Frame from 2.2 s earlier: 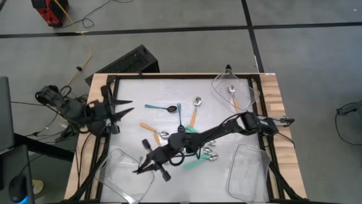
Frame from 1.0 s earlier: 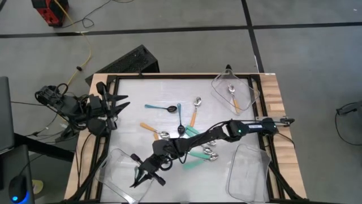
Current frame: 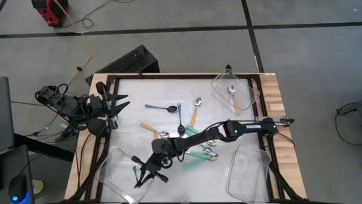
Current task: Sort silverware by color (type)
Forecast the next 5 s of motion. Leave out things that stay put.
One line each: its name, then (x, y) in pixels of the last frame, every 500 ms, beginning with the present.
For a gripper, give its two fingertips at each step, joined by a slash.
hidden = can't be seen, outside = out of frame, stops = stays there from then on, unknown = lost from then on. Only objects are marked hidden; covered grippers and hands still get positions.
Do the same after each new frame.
blue-handled dark spoon: (137, 177) (131, 178) (126, 179) stops
robot's left gripper: (128, 96)/(130, 101) (129, 96)/(130, 101) (129, 96)/(130, 101) (129, 96)/(130, 101) (131, 103)/(131, 108) (131, 106)/(131, 112) (134, 109)/(135, 115) (145, 120)/(145, 125) (151, 122)/(150, 128) stops
robot's right gripper: (138, 188)/(137, 187) (137, 184)/(136, 183) (137, 186)/(134, 183) (141, 179)/(135, 174) (180, 143)/(176, 136) (241, 121)/(241, 113) (243, 132)/(244, 126) (241, 137)/(241, 131) (240, 129)/(241, 124) (248, 114)/(249, 108) (254, 105)/(254, 100)

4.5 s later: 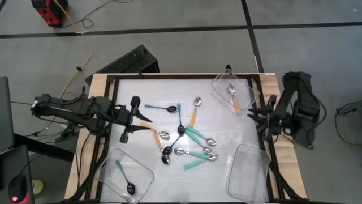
robot's left gripper: (152, 122)/(151, 127) (152, 121)/(150, 127) (165, 118)/(164, 124) (162, 130)/(160, 136) (161, 121)/(161, 126) (162, 114)/(163, 119) (157, 112)/(158, 118) (156, 112)/(157, 119) (156, 113)/(157, 119) stops
robot's right gripper: (248, 114)/(249, 108) (254, 105)/(254, 100) (252, 117)/(251, 111) (239, 158)/(238, 150) (212, 117)/(214, 112) (207, 121)/(210, 113) (205, 125)/(207, 116) (211, 126)/(212, 117) (209, 124)/(211, 115) (208, 121)/(209, 113) (207, 122)/(209, 113)

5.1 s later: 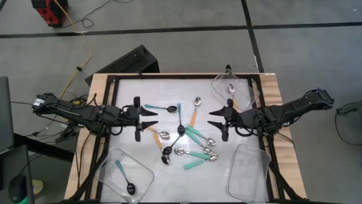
robot's right gripper: (207, 122)/(209, 113) (207, 121)/(209, 111) (203, 123)/(206, 113) (199, 126)/(202, 117) (199, 121)/(203, 113) (195, 116)/(202, 111) (188, 116)/(195, 112) (190, 115)/(198, 112) (191, 114)/(198, 111) (190, 113)/(197, 110) (189, 116)/(196, 113)

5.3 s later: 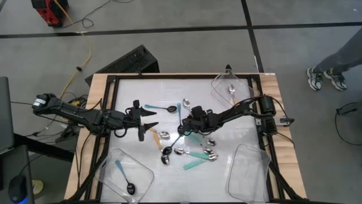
orange-handled silver spoon: (193, 112) (193, 112) (192, 112) (191, 107) (194, 95) (206, 85) (220, 78) (231, 78) (234, 84) (233, 86) (232, 86)
robot's right gripper: (189, 116)/(196, 114) (192, 117)/(194, 116) (191, 116)/(193, 115) (190, 109)/(193, 108) (193, 97)/(195, 96) (205, 87)/(208, 86) (219, 81)/(222, 80) (232, 81)/(235, 80) (232, 87)/(234, 86) (230, 89)/(233, 88) (229, 89)/(232, 88)

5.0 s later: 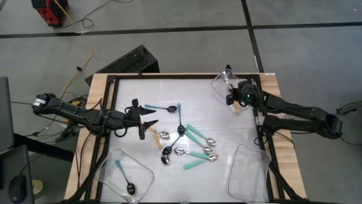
orange-handled silver spoon: (232, 86) (231, 87) (231, 87) (231, 88) (230, 90) (231, 91) (232, 92) (231, 94) (231, 95) (232, 97) (231, 99)
robot's right gripper: (229, 89)/(232, 88) (228, 90)/(231, 89) (228, 91)/(231, 90) (228, 91)/(230, 90) (228, 92)/(231, 91) (229, 95)/(231, 94) (230, 94)/(232, 93) (230, 96)/(232, 95) (230, 96)/(232, 95) (231, 98)/(234, 97) (231, 97)/(236, 96)

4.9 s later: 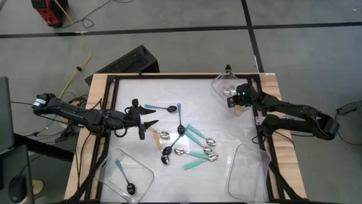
robot's left gripper: (156, 111)/(158, 120) (156, 111)/(158, 119) (156, 111)/(158, 119) (156, 110)/(158, 118) (148, 106)/(149, 115) (139, 105)/(140, 114) (138, 103)/(140, 111) (138, 106)/(140, 114) (131, 101)/(133, 109) stops
robot's right gripper: (232, 97)/(235, 96) (230, 95)/(235, 94) (226, 88)/(230, 87) (227, 72)/(230, 69) (248, 82)/(250, 78) (260, 95)/(261, 92) (239, 102)/(239, 99) (242, 112)/(239, 107) (232, 118)/(230, 113) (222, 123)/(221, 118) (212, 127)/(212, 122)

